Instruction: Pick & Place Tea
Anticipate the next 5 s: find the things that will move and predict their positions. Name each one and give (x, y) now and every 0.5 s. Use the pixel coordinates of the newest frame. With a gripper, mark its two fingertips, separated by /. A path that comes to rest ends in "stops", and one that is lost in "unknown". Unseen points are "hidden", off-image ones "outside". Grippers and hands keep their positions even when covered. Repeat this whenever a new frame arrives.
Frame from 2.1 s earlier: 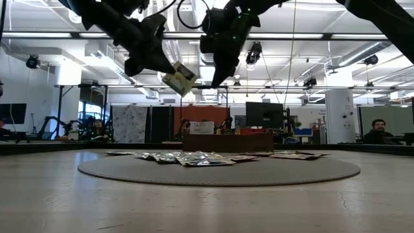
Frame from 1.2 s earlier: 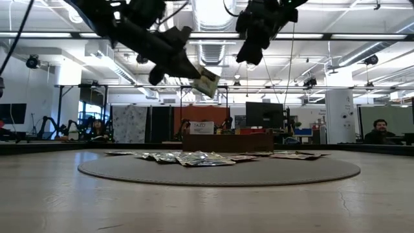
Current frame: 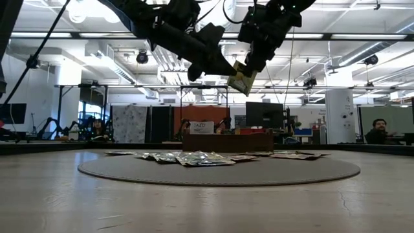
yellow-green tea packet: (242, 78) (246, 87) (252, 103) (254, 123) (256, 134) stops
robot's left gripper: (235, 73)/(235, 73) (233, 73)/(235, 72) (209, 95)/(215, 93) (184, 88)/(190, 86) (155, 94)/(162, 91) (150, 96)/(157, 93) (153, 92)/(160, 87) (142, 97)/(150, 92) (123, 112)/(126, 112) (106, 130)/(100, 133) (115, 150)/(113, 154)
robot's right gripper: (244, 73)/(242, 77) (245, 76)/(245, 76) (255, 101)/(255, 101) (255, 118)/(255, 118) (259, 131)/(259, 131) (257, 131)/(257, 131) (252, 113)/(252, 114) (247, 87)/(247, 90) (249, 94)/(249, 97) (229, 78)/(231, 82) (221, 80)/(223, 85)

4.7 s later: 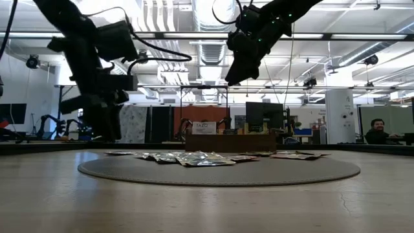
yellow-green tea packet: (122, 153) (130, 153) (138, 153) (146, 153) (146, 153) (150, 152) (154, 152) (159, 152) (166, 151) (173, 150) (202, 133)
yellow-green tea packet: (206, 159) (206, 159) (208, 159) (212, 160) (212, 160) (212, 160) (212, 160) (212, 160) (213, 160) stops
round grey mat: (219, 168) (219, 168) (222, 168) (226, 168) (226, 168) (226, 168) (226, 168) (227, 168) (229, 169) (230, 169) (232, 169)
robot's left gripper: (118, 137)/(113, 140) (122, 155)/(124, 156) (149, 143)/(159, 136) (151, 117)/(157, 115) (136, 136)/(138, 137) (126, 153)/(127, 154) (132, 155)/(136, 154) (141, 155)/(145, 153) (145, 161)/(150, 159) (153, 159)/(158, 156) (156, 154)/(162, 151)
robot's right gripper: (225, 81)/(227, 85) (219, 78)/(221, 83) (216, 76)/(218, 81) (215, 74)/(216, 79) (187, 79)/(191, 88) (175, 126)/(185, 135) (175, 130)/(185, 139) (175, 136)/(185, 144) (177, 144)/(188, 151) (178, 144)/(187, 150) (178, 136)/(179, 136)

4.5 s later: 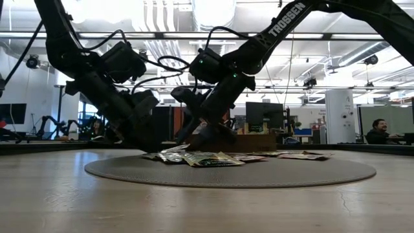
yellow-green tea packet: (173, 150) (202, 133) (232, 117) (255, 107) (256, 120) (257, 133) stops
robot's left gripper: (153, 159)/(158, 156) (156, 154)/(162, 151) (163, 113)/(168, 106) (163, 96)/(169, 88) (163, 96)/(169, 88) (162, 97)/(168, 89) (163, 97)/(168, 89) (163, 97)/(168, 89) (162, 99)/(167, 90) (165, 111)/(170, 102) (182, 140)/(187, 136)
robot's right gripper: (178, 144)/(187, 150) (178, 136)/(179, 136) (220, 103)/(220, 103) (260, 104)/(260, 104) (263, 126)/(263, 126) (260, 131)/(260, 131) (258, 116)/(257, 115) (274, 104)/(274, 104) (275, 103)/(277, 106) (236, 112)/(240, 116) (213, 137)/(222, 143)

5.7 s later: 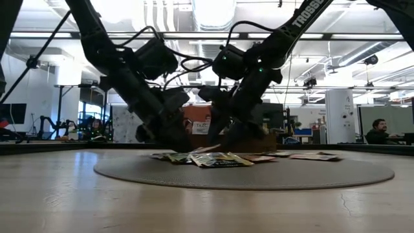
orange tea packet: (205, 150) (207, 145) (207, 137) (211, 130) (221, 133) (230, 137) stops
robot's left gripper: (184, 155)/(190, 152) (187, 155)/(193, 151) (187, 152)/(193, 148) (180, 94)/(186, 87) (176, 64)/(181, 55) (174, 67)/(179, 59) (172, 70)/(178, 62) (165, 80)/(171, 73) (153, 99)/(159, 90) (158, 99)/(165, 88) (197, 115)/(205, 105)
robot's right gripper: (207, 144)/(218, 151) (204, 139)/(211, 145) (204, 137)/(204, 138) (225, 106)/(225, 106) (235, 112)/(235, 112) (235, 128)/(235, 128) (235, 132)/(235, 132) (233, 123)/(234, 122) (233, 101)/(232, 104) (230, 108)/(227, 113) (249, 126)/(250, 134)

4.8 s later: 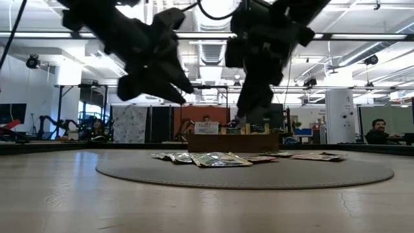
yellow-green tea packet: (222, 160) (222, 160) (222, 160) (222, 160) (223, 160) (229, 159) (235, 156) (257, 141) (282, 121) (278, 97) (262, 75)
robot's left gripper: (184, 100)/(192, 91) (204, 131)/(211, 124) (197, 141)/(198, 140) (200, 136)/(199, 135) (198, 147)/(194, 147) (199, 163)/(195, 162) (206, 162)/(205, 160) (213, 152)/(212, 148) (247, 73)/(251, 69) (261, 74)/(264, 68) (255, 83)/(259, 76)
robot's right gripper: (240, 108)/(240, 116) (257, 138)/(258, 148) (245, 145)/(256, 158) (243, 143)/(257, 157) (250, 150)/(265, 165) (234, 151)/(250, 165) (239, 154)/(248, 163) (264, 127)/(264, 127) (316, 117)/(316, 117) (297, 93)/(297, 93) (285, 74)/(285, 74)

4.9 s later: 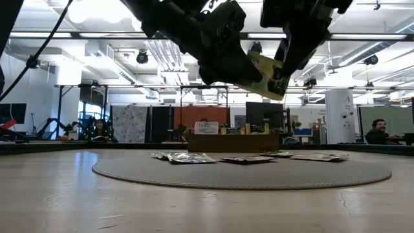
yellow-green tea packet: (263, 76) (262, 72) (254, 61) (243, 44) (231, 27) (230, 30) (235, 45) (258, 90) (257, 121) (261, 128) (263, 131)
robot's left gripper: (255, 83)/(259, 76) (256, 81)/(257, 80) (240, 39)/(241, 38) (226, 18)/(226, 17) (227, 23)/(227, 22) (225, 34)/(226, 32) (218, 62)/(222, 54) (200, 94)/(206, 87) (169, 78)/(174, 70) (143, 78)/(147, 68) (141, 82)/(144, 73)
robot's right gripper: (286, 76)/(285, 77) (284, 69)/(283, 69) (272, 27)/(272, 33) (240, 11)/(242, 24) (229, 19)/(231, 30) (234, 30)/(234, 30) (245, 48)/(245, 49) (275, 93)/(275, 93) (262, 110)/(262, 110) (271, 117)/(271, 117) (269, 128)/(269, 128)

